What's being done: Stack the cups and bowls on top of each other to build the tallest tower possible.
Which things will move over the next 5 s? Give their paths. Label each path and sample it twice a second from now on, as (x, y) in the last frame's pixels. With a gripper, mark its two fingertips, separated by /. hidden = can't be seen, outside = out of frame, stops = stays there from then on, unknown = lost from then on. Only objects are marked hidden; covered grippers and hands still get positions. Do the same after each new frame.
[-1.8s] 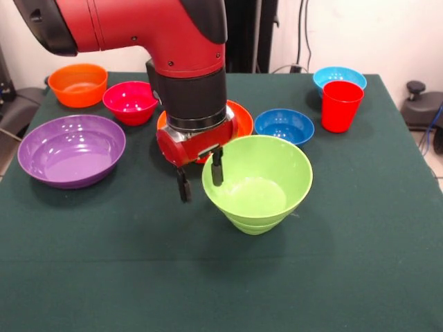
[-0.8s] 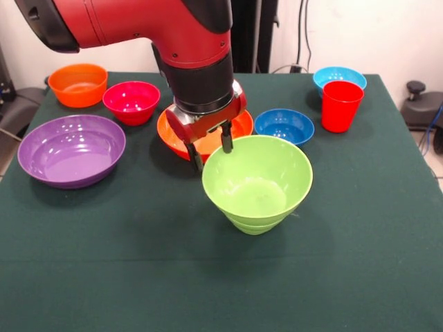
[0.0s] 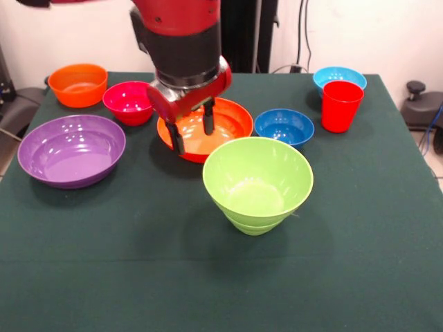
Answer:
gripper: (209, 135)/(187, 150) (187, 129)/(165, 145) (188, 137)/(165, 152) (204, 145)/(184, 161) (197, 152)/(177, 169) (184, 152)/(166, 170) (177, 135)/(163, 155) (178, 128)/(169, 150) (183, 128)/(174, 150) stops

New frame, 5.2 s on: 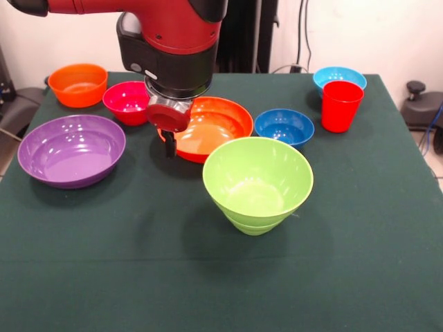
gripper: (183, 128)/(175, 150) (164, 127)/(158, 149) (141, 129)/(136, 151) (127, 122)/(121, 144) (124, 112)/(119, 133) (125, 86)/(120, 107) (125, 80)/(121, 100) (149, 96)/(145, 116) (168, 115)/(158, 133) (158, 120)/(147, 137) (162, 115)/(154, 134)

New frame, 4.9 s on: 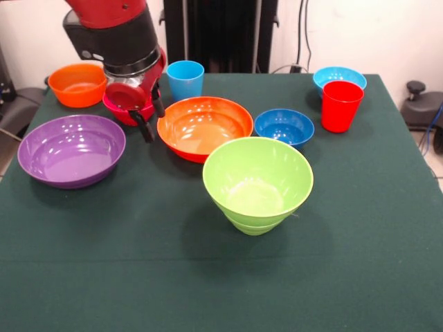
gripper: (162, 117)/(154, 135) (142, 108)/(142, 127) (137, 126)/(139, 144) (143, 160)/(128, 176) (121, 179)/(91, 192) (149, 173)/(123, 185) (151, 147)/(127, 159) (130, 140)/(106, 150) (128, 146)/(103, 154) (138, 156)/(115, 162) (139, 155)/(117, 161)

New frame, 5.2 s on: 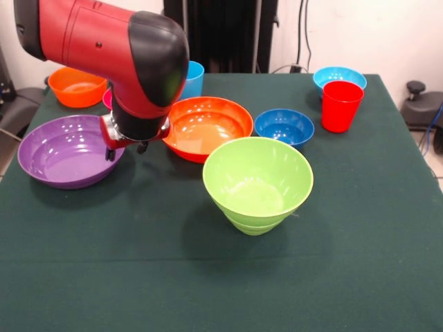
purple bowl: (72, 151) (72, 151) (72, 151) (72, 151) (72, 151) (69, 152) (63, 154) (56, 163) (66, 182) (77, 169) (71, 145)
gripper: (139, 154)/(117, 159) (138, 153)/(116, 158) (132, 152)/(110, 157) (130, 156)/(108, 161) (130, 156)/(109, 161) (117, 159)/(116, 159) (113, 158)/(112, 158) (108, 161)/(108, 162) (105, 166)/(105, 166) (126, 159)/(126, 159) (118, 139)/(118, 139)

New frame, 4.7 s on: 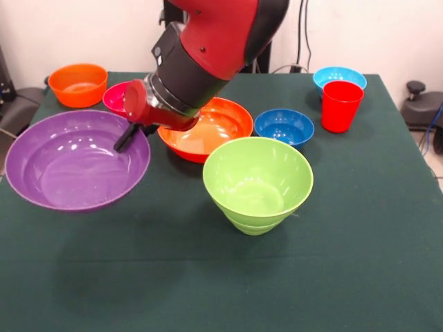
purple bowl: (78, 161) (66, 135) (70, 122) (84, 119) (100, 114) (131, 114) (180, 132) (218, 144) (241, 149) (248, 151) (251, 159)
gripper: (126, 153)/(126, 153) (114, 131)/(114, 131) (117, 115)/(117, 115) (137, 119)/(137, 119) (151, 112)/(151, 112) (181, 109)/(181, 109) (233, 130)/(233, 130) (264, 141)/(264, 141) (282, 146)/(282, 146) (286, 149)/(286, 149) (288, 157)/(288, 157)

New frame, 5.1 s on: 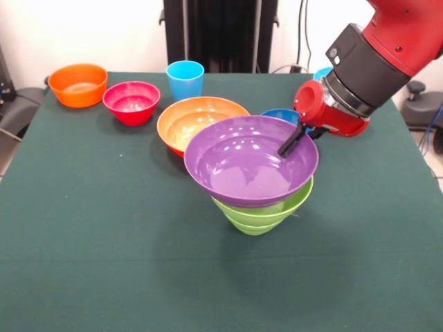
purple bowl: (251, 161) (255, 169) (257, 172) (255, 170) (261, 167) (263, 166) (260, 166) (256, 166) (269, 170) stops
gripper: (288, 159)/(288, 159) (293, 168)/(293, 168) (294, 171)/(294, 171) (293, 169)/(293, 169) (298, 166)/(282, 161) (297, 165)/(278, 158) (299, 166)/(280, 159) (309, 155)/(289, 147) (327, 135)/(304, 124) (331, 118)/(307, 107) (329, 112)/(305, 101)

